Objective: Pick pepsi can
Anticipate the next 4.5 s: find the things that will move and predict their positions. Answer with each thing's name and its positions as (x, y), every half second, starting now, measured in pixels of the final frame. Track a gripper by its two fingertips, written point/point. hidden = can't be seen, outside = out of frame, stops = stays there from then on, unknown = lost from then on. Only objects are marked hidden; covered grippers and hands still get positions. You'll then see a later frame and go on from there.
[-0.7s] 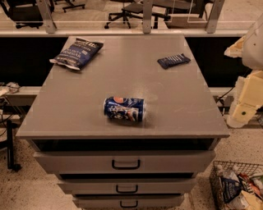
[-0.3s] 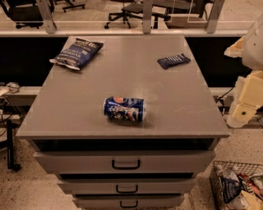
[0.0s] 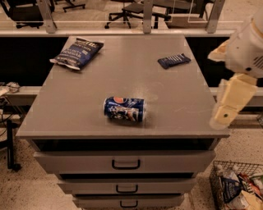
blue Pepsi can: (125, 109) (125, 109) (125, 109) (125, 109) (125, 109) (125, 109) (124, 105) (122, 98) (118, 86) (115, 76)
robot gripper: (217, 126)/(209, 57) (172, 135)/(167, 67) (142, 140)/(139, 75) (119, 143)/(118, 82) (110, 142)/(110, 86) (111, 137)/(111, 90) (111, 124)/(111, 91) (108, 111)/(108, 85) (103, 97)/(102, 71) (99, 84)/(97, 59)

